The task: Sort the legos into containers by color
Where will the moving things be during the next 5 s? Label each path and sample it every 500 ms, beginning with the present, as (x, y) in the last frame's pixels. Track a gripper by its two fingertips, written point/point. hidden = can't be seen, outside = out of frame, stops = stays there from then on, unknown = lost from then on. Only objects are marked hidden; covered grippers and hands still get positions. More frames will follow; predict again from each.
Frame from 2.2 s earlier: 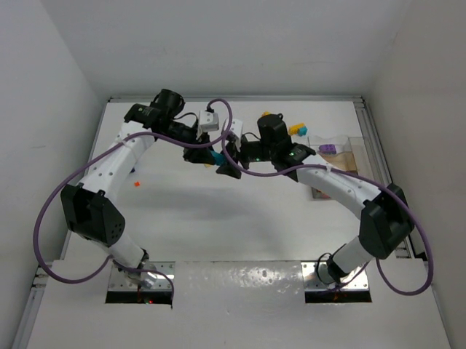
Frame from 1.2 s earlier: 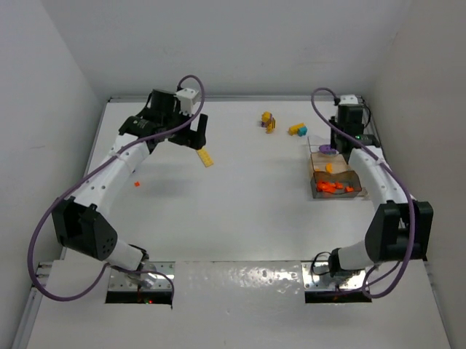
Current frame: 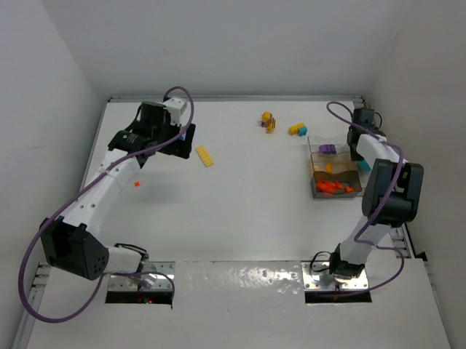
tiny orange lego: (137, 184) (137, 184) (137, 184) (137, 184) (137, 184) (135, 184) hidden hidden hidden hidden (320, 189)
robot's left gripper: (163, 140)/(188, 148) (162, 146)/(177, 152) (117, 179)/(137, 180) (131, 185)/(143, 183) (132, 185)/(139, 183) (134, 185)/(135, 185) (158, 161)/(160, 161) (276, 147)/(277, 147) (325, 171)/(326, 172) (326, 179)/(327, 180) (323, 176)/(330, 183)
robot's right gripper: (365, 159)/(377, 157) (362, 146)/(376, 145) (326, 151)/(338, 151) (323, 149)/(334, 149) (325, 150)/(337, 150) (326, 149)/(338, 150) (333, 149)/(345, 150) (358, 126)/(372, 130) (349, 138)/(362, 141) stops

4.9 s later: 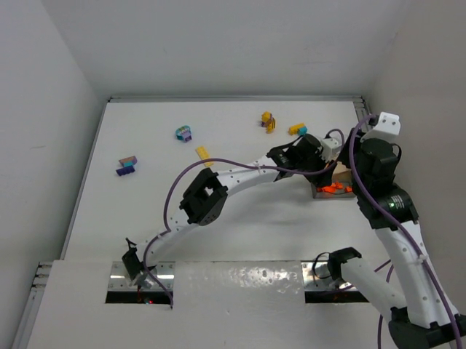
robot's left gripper: (323, 176)/(330, 183) (297, 169)/(298, 170) (230, 143)/(232, 145) (103, 130)/(119, 129) (106, 158)/(131, 158) (179, 137)/(193, 140) (98, 148)/(116, 145) (106, 148)/(125, 145) (109, 147)/(127, 143) stops
robot's right gripper: (348, 141)/(362, 145) (340, 122)/(354, 125) (314, 109)/(329, 110) (293, 122)/(303, 122) (287, 128)/(297, 128) (277, 134)/(287, 133) (199, 148)/(211, 142) (197, 167)/(209, 160) (198, 168)/(210, 163) (185, 134)/(199, 133) (181, 146)/(185, 145)

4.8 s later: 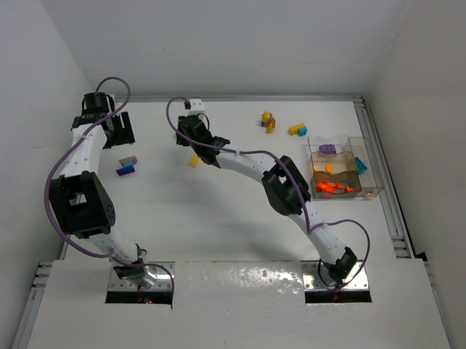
long yellow lego plate: (196, 157) (195, 158) (199, 159) (201, 160) (202, 161) hidden hidden hidden (334, 168) stops
robot's right gripper: (179, 132)/(184, 131) (185, 154)/(189, 154) (186, 152)/(192, 150) (190, 150)/(206, 145) (203, 158)/(203, 158) (274, 115)/(279, 115) (335, 142)/(337, 147) (332, 158)/(332, 163) (333, 156)/(334, 165) (334, 142)/(334, 142) (265, 118)/(269, 118)

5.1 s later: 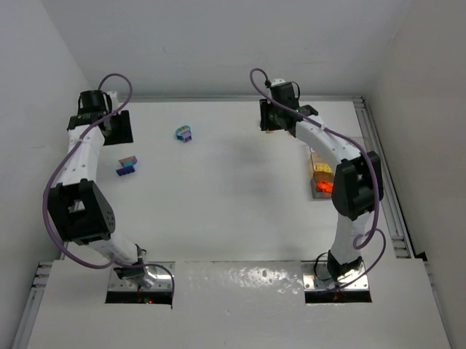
rounded teal lego: (183, 132) (183, 132) (183, 132) (183, 133) (185, 127) (189, 109) (191, 108) (193, 110) (194, 111) (199, 119) (188, 146)
small lilac lego brick: (186, 136) (186, 136) (186, 136) (187, 138) (190, 131) (194, 113) (198, 110) (199, 111) (200, 113) hidden (216, 130)
robot's left gripper: (117, 142)/(131, 140) (158, 118)/(176, 122) (177, 121)/(196, 126) (177, 131)/(191, 133) (180, 131)/(191, 133) (181, 96)/(192, 94) (188, 109)/(199, 105) (189, 109)/(200, 105) (190, 110)/(201, 105) (192, 115)/(202, 111) (188, 127)/(188, 127)
robot's right gripper: (263, 124)/(271, 123) (259, 142)/(270, 142) (261, 149)/(271, 149) (261, 149)/(272, 149) (261, 149)/(272, 149) (218, 132)/(230, 132) (198, 110)/(210, 112) (197, 110)/(210, 113) (199, 112)/(205, 114) (205, 119)/(210, 121) (218, 133)/(223, 134)

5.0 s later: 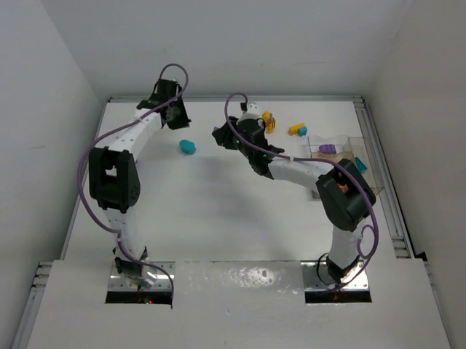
rounded teal lego: (188, 147) (178, 151) stops
small lilac lego brick: (216, 130) (235, 127) hidden hidden hidden (336, 143) (337, 144) (338, 145) stops
robot's left gripper: (188, 125)/(188, 125) (171, 141)/(192, 144) (167, 153)/(187, 158) (170, 154)/(185, 158) (173, 156)/(183, 158) (174, 156)/(183, 158) (173, 157)/(183, 159) (173, 158)/(182, 160) (171, 154)/(187, 156) (171, 140)/(188, 144) (176, 126)/(173, 146)
robot's right gripper: (216, 132)/(222, 133) (237, 128)/(243, 128) (278, 131)/(284, 132) (336, 143)/(342, 146) (345, 143)/(351, 146) (336, 139)/(341, 142) (336, 137)/(341, 140) (338, 138)/(347, 144) (338, 127)/(350, 133) (329, 129)/(341, 135) (328, 133)/(341, 139)

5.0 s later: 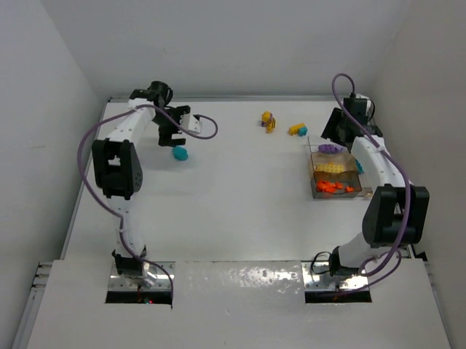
rounded teal lego: (180, 153) (183, 149) (191, 136) (200, 122) (203, 126) (205, 127) (201, 128) (311, 126) hidden hidden (360, 159)
robot's left gripper: (178, 126)/(174, 146) (180, 148)/(174, 165) (181, 155)/(180, 162) (199, 118)/(200, 127) (204, 125)/(205, 134) (205, 126)/(205, 135) (204, 121)/(205, 142) (186, 113)/(200, 130) (164, 129)/(185, 140) (160, 129)/(181, 140) (160, 129)/(181, 139)
robot's right gripper: (328, 134)/(341, 139) (328, 141)/(341, 146) (326, 141)/(338, 146) (247, 129)/(259, 132) (202, 121)/(216, 126) (207, 122)/(211, 123) (205, 122)/(210, 124) (296, 119)/(302, 121) (361, 141)/(368, 142) (362, 147)/(369, 147) (359, 149)/(372, 149)

